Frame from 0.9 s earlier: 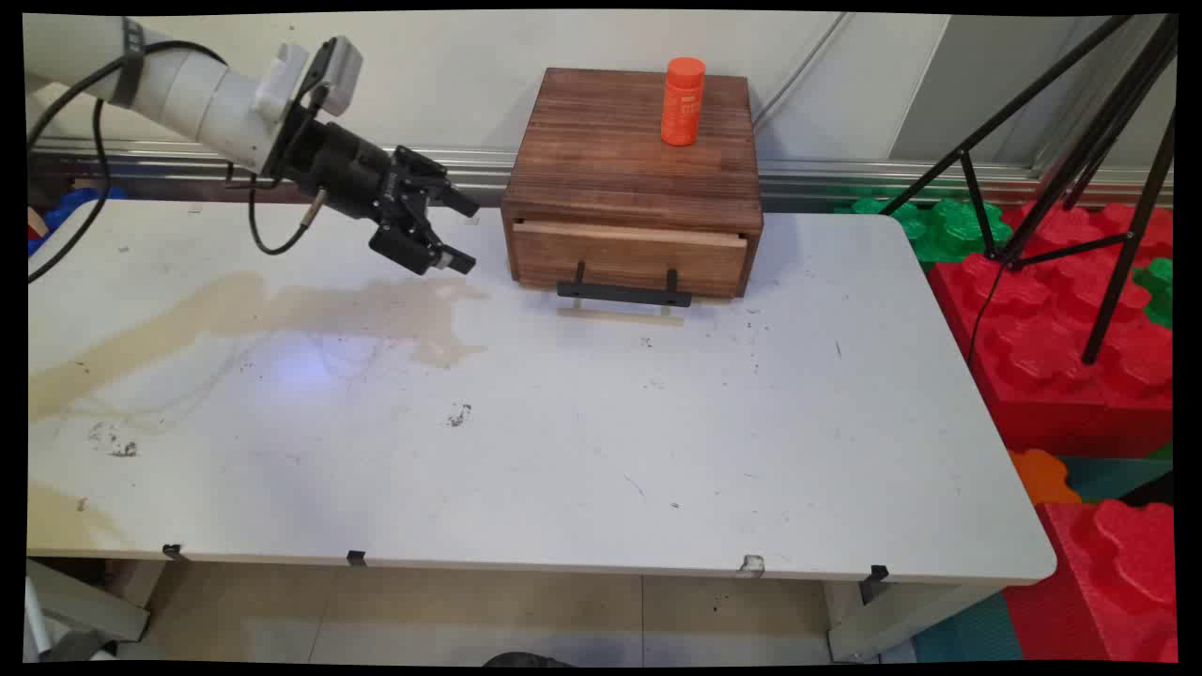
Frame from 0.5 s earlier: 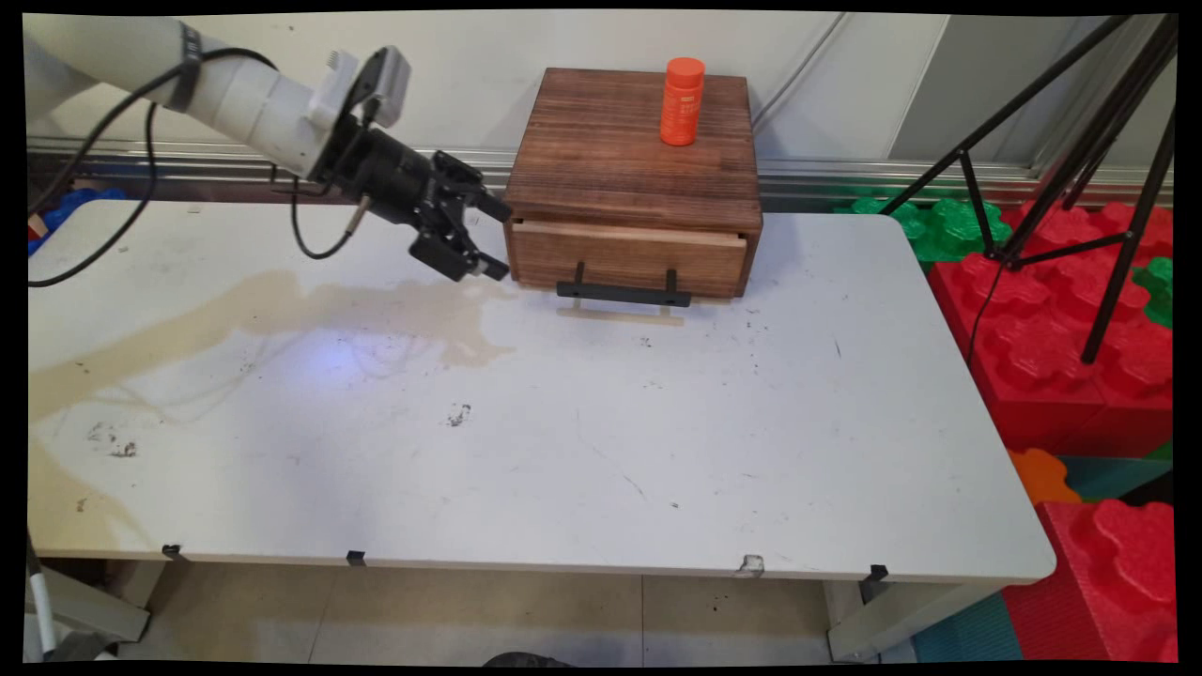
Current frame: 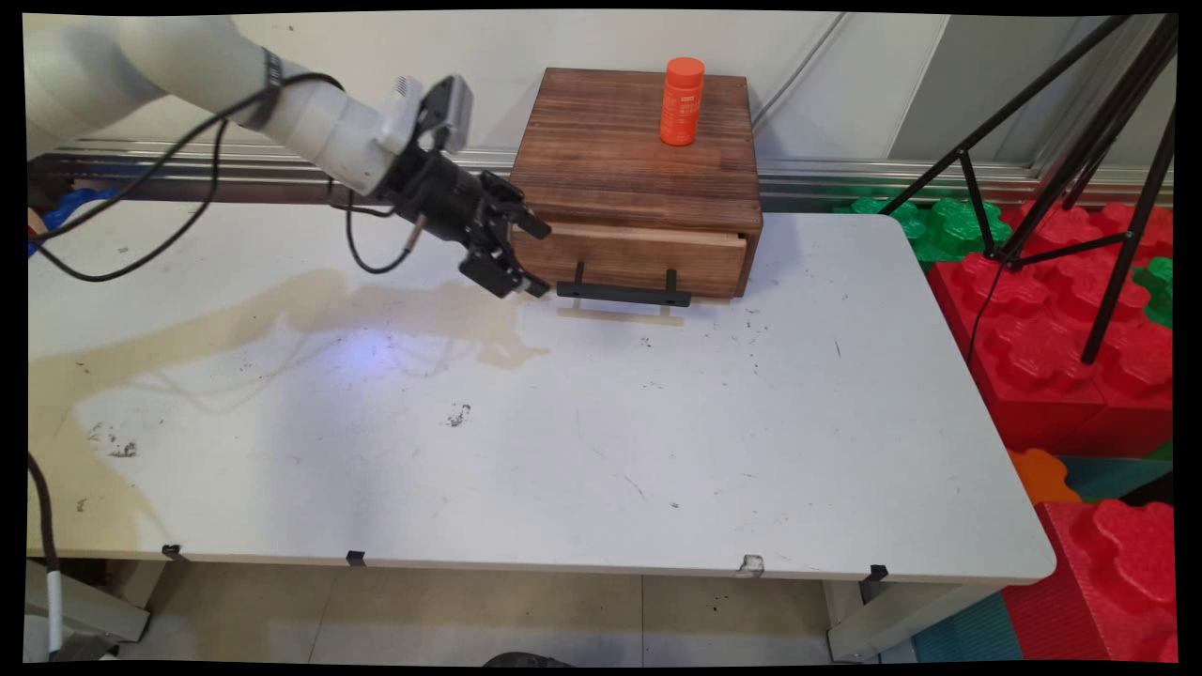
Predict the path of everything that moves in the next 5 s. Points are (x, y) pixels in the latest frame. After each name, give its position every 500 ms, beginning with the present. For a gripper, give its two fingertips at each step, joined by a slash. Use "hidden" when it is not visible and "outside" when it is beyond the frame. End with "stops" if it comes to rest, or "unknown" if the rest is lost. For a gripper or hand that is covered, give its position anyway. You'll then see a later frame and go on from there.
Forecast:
wooden drawer with black handle: (635, 192) (635, 192) (635, 192) (635, 192) (635, 193) (634, 198) (632, 208) (632, 223) (631, 237) (630, 255) (628, 272)
blue box: hidden hidden hidden hidden hidden hidden hidden hidden (608, 258) (604, 272) (601, 289)
orange and green snack packet: hidden hidden hidden hidden hidden hidden hidden hidden (658, 269) (656, 287) (654, 305)
black robot gripper: (548, 233)/(547, 291) (580, 254)/(580, 310) (596, 266)/(594, 323) (611, 278)/(606, 336) (619, 287)/(614, 347) (621, 294)/(614, 356) (621, 306)/(612, 371) (619, 324)/(609, 392) (616, 342)/(603, 413) (612, 364)/(596, 437) (607, 386)/(588, 463)

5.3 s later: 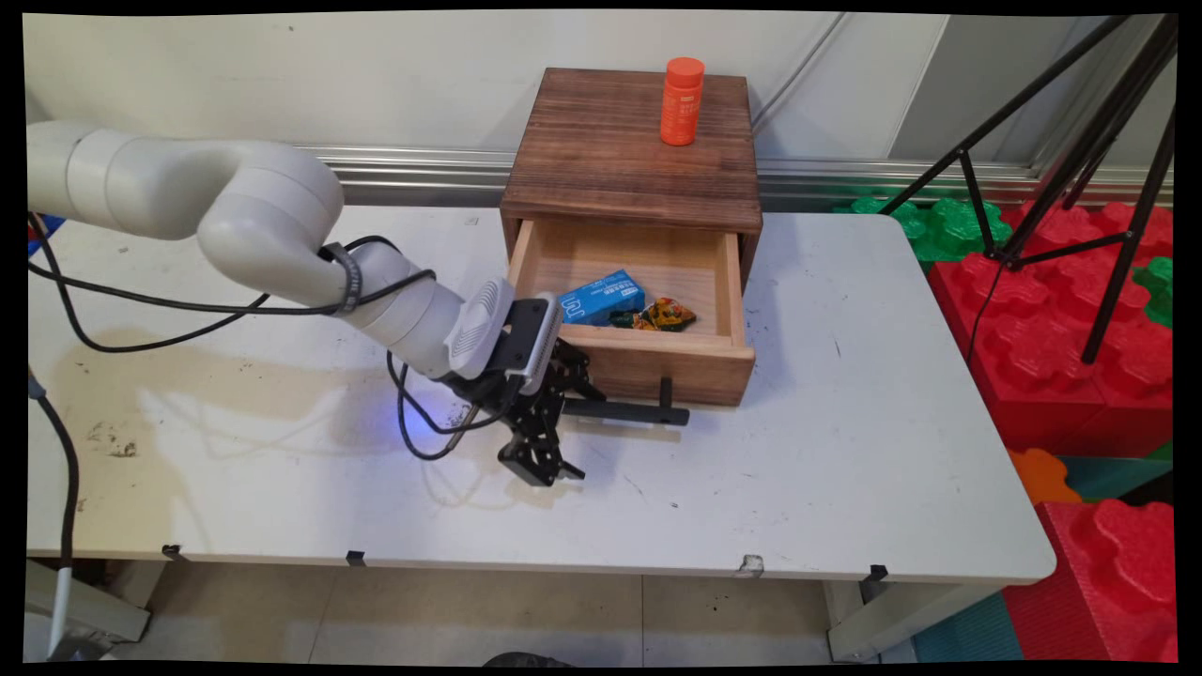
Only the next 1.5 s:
wooden drawer with black handle: (627, 282) (627, 298) (625, 314) (624, 328)
blue box: (599, 299) (597, 315) (594, 330) (592, 345)
orange and green snack packet: (654, 315) (652, 332) (652, 349) (650, 363)
black robot gripper: (605, 398)/(584, 477) (603, 417)/(580, 497) (603, 439)/(579, 522) (603, 457)/(577, 543)

